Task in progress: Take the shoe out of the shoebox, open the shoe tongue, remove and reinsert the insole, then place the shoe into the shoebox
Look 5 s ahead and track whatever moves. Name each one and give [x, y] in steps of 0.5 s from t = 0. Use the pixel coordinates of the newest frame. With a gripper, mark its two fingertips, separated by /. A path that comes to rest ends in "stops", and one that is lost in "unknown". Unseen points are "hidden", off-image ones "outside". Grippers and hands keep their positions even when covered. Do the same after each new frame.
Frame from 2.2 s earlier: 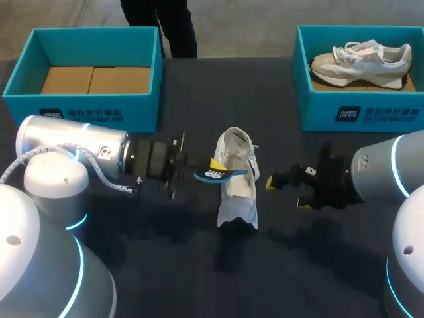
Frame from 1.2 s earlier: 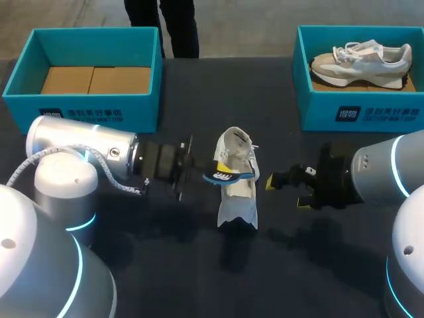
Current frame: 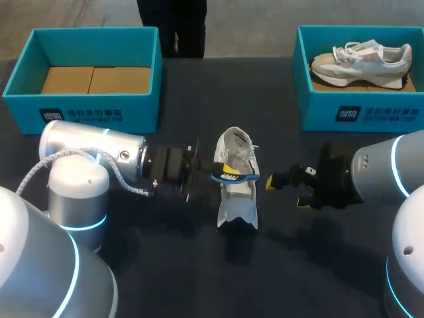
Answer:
black insole with blue edge: [235, 178] [237, 181] [237, 184] [238, 187] [238, 189] [237, 189] [238, 184] [238, 182] [237, 181] [237, 178] [237, 176]
robot's left gripper: [238, 176]/[237, 179] [239, 178]/[238, 181] [240, 179]/[239, 181] [237, 180]/[237, 182] [242, 172]/[239, 188] [236, 182]/[235, 186] stops

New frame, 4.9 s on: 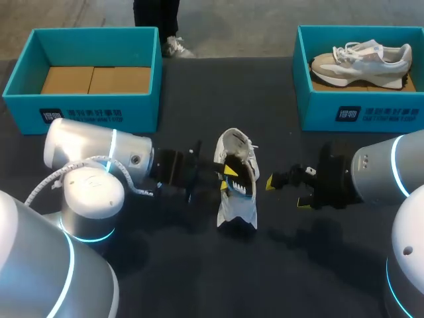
robot's left gripper: [236, 176]/[234, 182] [234, 180]/[233, 187] [231, 183]/[231, 184] [235, 176]/[234, 184] [235, 185]/[234, 187] [236, 179]/[236, 180] [240, 173]/[236, 188] [232, 188]/[232, 189] [233, 183]/[233, 184] [237, 176]/[232, 190] [231, 185]/[230, 186]

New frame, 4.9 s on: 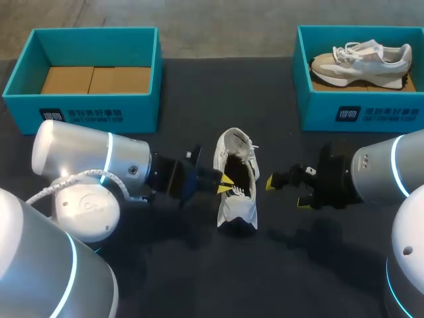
robot's left gripper: [231, 182]/[230, 186] [229, 185]/[229, 185] [220, 183]/[220, 183] [221, 188]/[221, 188] [224, 186]/[224, 186] [227, 185]/[226, 186] [230, 186]/[229, 186] [231, 185]/[230, 185] [231, 194]/[230, 194] [234, 198]/[234, 198] [237, 200]/[236, 200]
robot's right gripper: [268, 187]/[297, 201] [268, 187]/[297, 201] [268, 187]/[297, 201] [270, 185]/[299, 200] [288, 177]/[318, 191] [291, 176]/[322, 189] [294, 177]/[325, 190] [296, 175]/[327, 189] [303, 174]/[334, 188] [311, 164]/[341, 179] [319, 150]/[346, 166]

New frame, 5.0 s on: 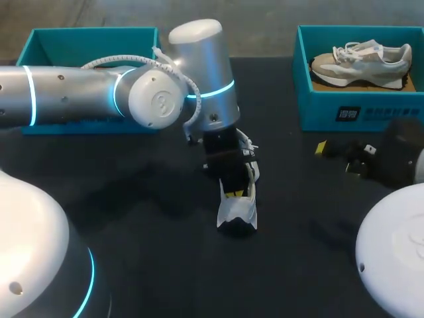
robot's left gripper: [237, 200]/[236, 200] [234, 201]/[233, 201] [239, 204]/[238, 204] [239, 201]/[239, 201] [233, 204]/[232, 204] [236, 198]/[236, 198] [234, 176]/[233, 176] [238, 173]/[227, 174] [251, 167]/[219, 171] [254, 160]/[219, 164] [254, 147]/[219, 151]
robot's right gripper: [319, 150]/[346, 166] [310, 148]/[337, 163] stops

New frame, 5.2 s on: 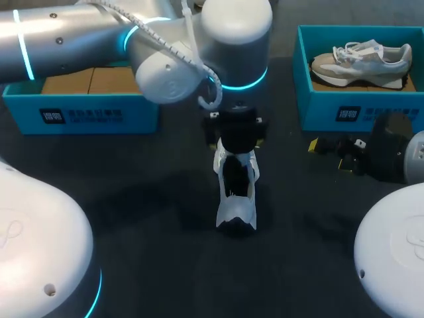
robot's left gripper: [253, 141]/[217, 145] [241, 126]/[214, 129] [239, 128]/[225, 130] [243, 136]/[233, 136] [237, 152]/[227, 152] [235, 150]/[224, 150] [246, 157]/[237, 157] [235, 164]/[226, 165] [231, 165]/[222, 169] [232, 162]/[222, 171] [235, 159]/[216, 176]

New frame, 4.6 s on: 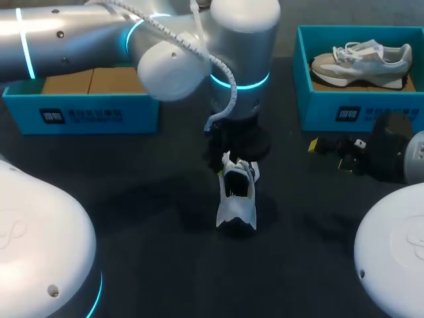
robot's left gripper: [231, 162]/[220, 172] [237, 158]/[214, 177] stops
robot's right gripper: [311, 148]/[338, 163] [311, 148]/[338, 163] [311, 148]/[338, 163] [311, 148]/[338, 163] [324, 126]/[349, 143] [335, 109]/[362, 131] [344, 106]/[371, 129] [344, 106]/[376, 127] [341, 98]/[370, 122] [344, 95]/[371, 120] [354, 95]/[377, 121]

